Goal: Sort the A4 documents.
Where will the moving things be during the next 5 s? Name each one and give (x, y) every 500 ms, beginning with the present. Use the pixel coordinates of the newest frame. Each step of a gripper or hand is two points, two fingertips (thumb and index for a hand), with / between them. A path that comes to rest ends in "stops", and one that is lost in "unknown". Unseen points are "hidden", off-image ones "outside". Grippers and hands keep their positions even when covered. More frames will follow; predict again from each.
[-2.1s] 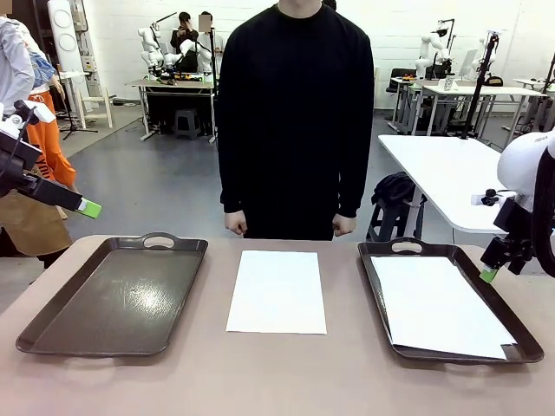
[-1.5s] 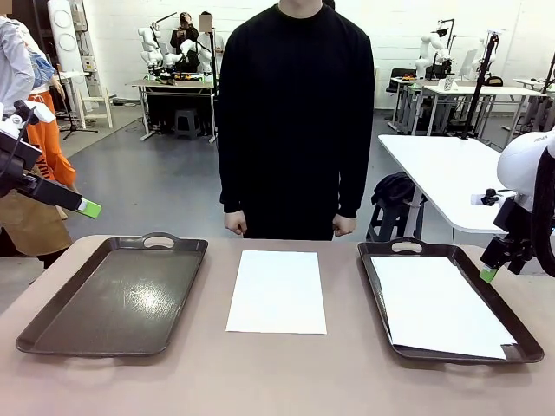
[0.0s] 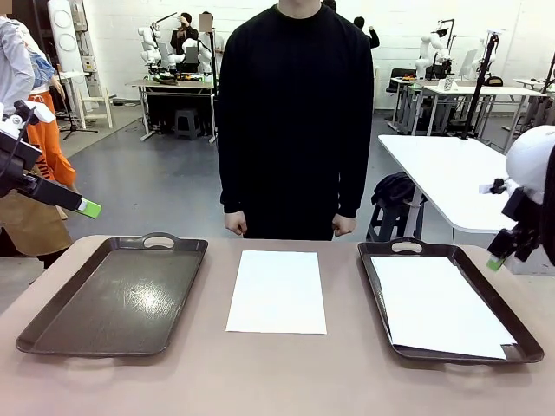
white A4 sheet: (277, 292) (277, 292) (277, 292) (277, 292) (277, 292) (277, 292) (277, 292) (277, 292) (277, 292) (277, 276) (275, 250)
hand on the left: (244, 231)/(238, 232) (235, 232)/(235, 233) (232, 233)/(234, 232) (242, 234)/(237, 232) (245, 237)/(236, 238) (252, 242)/(235, 247) (259, 248)/(234, 256) (259, 254)/(233, 259) (261, 257)/(236, 260) (261, 246)/(237, 250) (255, 228)/(235, 232)
hand on the right: (334, 228)/(337, 234) (334, 228)/(337, 234) (334, 228)/(337, 234) (334, 228)/(337, 234) (331, 229)/(335, 235) (326, 230)/(331, 237) (322, 232)/(328, 239) (309, 227)/(310, 233) (307, 223)/(306, 229) (306, 219)/(308, 224) (302, 213)/(309, 218)
robot's right gripper: (516, 262)/(490, 270) (517, 197)/(494, 210) (503, 193)/(490, 200) (506, 197)/(493, 203) stops

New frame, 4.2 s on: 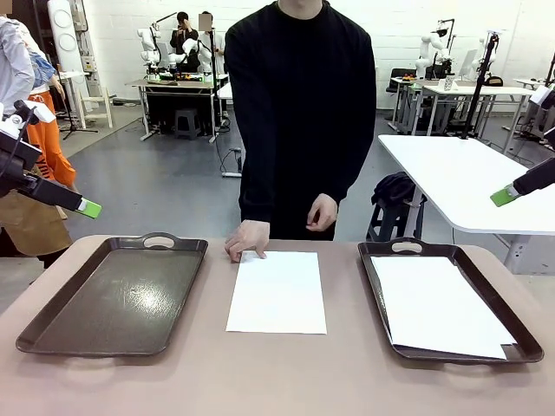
white A4 sheet: (277, 292) (276, 266) (275, 240) (273, 214) (280, 210) (288, 207) (286, 203) (282, 201) (278, 195) (281, 191) (292, 188)
hand on the left: (264, 257)/(238, 261) (258, 239)/(236, 243) (253, 220)/(234, 224) (248, 202)/(232, 206) (253, 198)/(239, 203) (258, 195)/(245, 199) (258, 192)/(245, 196) (196, 218)/(180, 225) (147, 235)/(123, 249) (154, 232)/(131, 246) (169, 225)/(145, 239)
hand on the right: (309, 223)/(307, 228) (305, 217)/(308, 222) (301, 211)/(309, 215) (297, 205)/(310, 209) (305, 203)/(319, 206) (312, 200)/(327, 202) (314, 198)/(329, 200) (311, 198)/(326, 203) (309, 195)/(320, 205) (313, 192)/(325, 202) (325, 189)/(337, 198)

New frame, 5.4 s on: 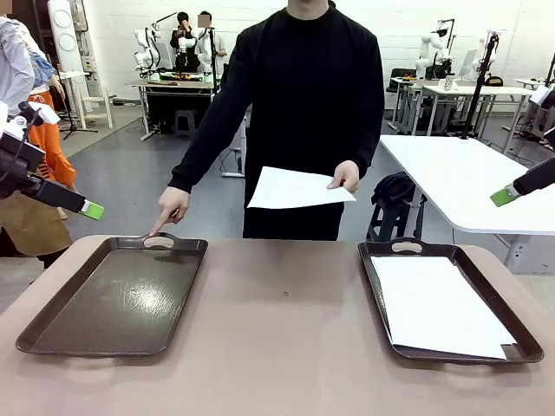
robot's left gripper: (100, 213)/(78, 204) (124, 202)/(103, 199) (156, 173)/(140, 180) (191, 161)/(179, 177) (227, 155)/(217, 178) (247, 160)/(240, 187) (265, 154)/(261, 184) (270, 157)/(267, 186) (275, 163)/(274, 176) (274, 168)/(274, 173) (273, 170)/(273, 170)

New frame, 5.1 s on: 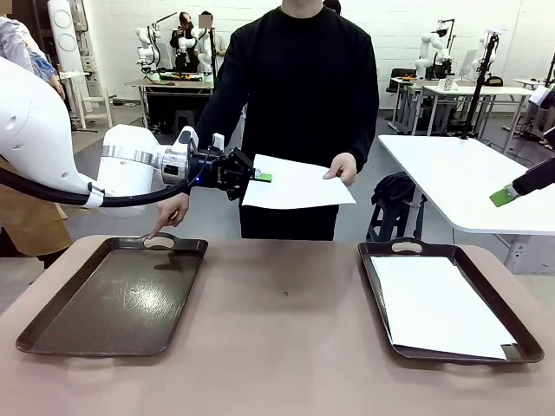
white A4 sheet: (293, 185) (286, 190) (279, 196) (271, 202) (257, 215) (221, 235) (188, 264) (172, 280) (152, 285) (132, 287) (124, 287)
hand on the right: (323, 178)/(340, 185) (325, 195)/(338, 200) (326, 212)/(337, 215) (328, 229)/(336, 231) (333, 231)/(338, 233) stops
robot's left gripper: (273, 170)/(273, 171) (273, 171)/(273, 171) (273, 171)/(273, 171) (273, 171)/(273, 171) (272, 173)/(272, 173) (219, 199)/(219, 200) (192, 228)/(192, 228) (168, 248)/(167, 248) (140, 262)/(139, 262) (120, 261)/(119, 261) (122, 261)/(113, 268)

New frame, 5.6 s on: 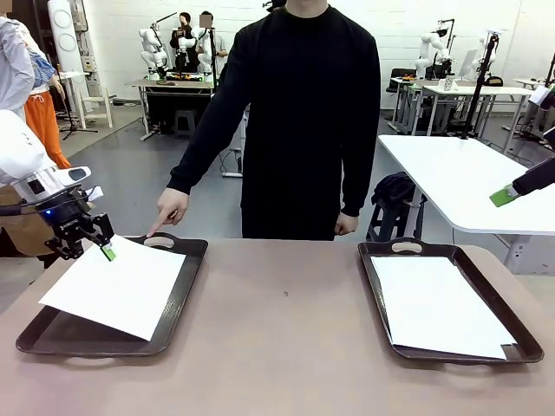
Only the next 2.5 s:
white A4 sheet: (118, 285) (114, 284) (109, 284) (135, 295) stops
hand on the left: (173, 224)/(147, 237) (174, 224)/(148, 236) (174, 224)/(148, 236) (174, 224)/(148, 236) (207, 205)/(198, 205) (237, 218)/(232, 218)
robot's left gripper: (119, 254)/(94, 267) (115, 253)/(82, 264) (117, 246)/(80, 252) stops

